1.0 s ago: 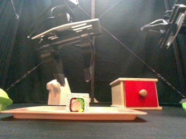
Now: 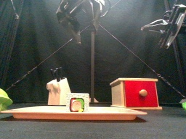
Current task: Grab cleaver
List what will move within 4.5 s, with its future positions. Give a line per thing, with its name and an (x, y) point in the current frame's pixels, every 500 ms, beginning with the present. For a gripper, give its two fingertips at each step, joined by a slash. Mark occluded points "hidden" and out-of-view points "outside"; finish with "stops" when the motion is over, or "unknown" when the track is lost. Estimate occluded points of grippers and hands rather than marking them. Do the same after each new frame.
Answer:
left gripper: (79, 44)/(95, 34) (71, 35)/(84, 30) (54, 45)/(65, 43) (49, 58)/(59, 55) (45, 66)/(56, 64) (48, 70)/(55, 68) (51, 72)/(55, 71) (53, 74)/(56, 73) (54, 75)/(57, 74) (55, 75)/(58, 75)

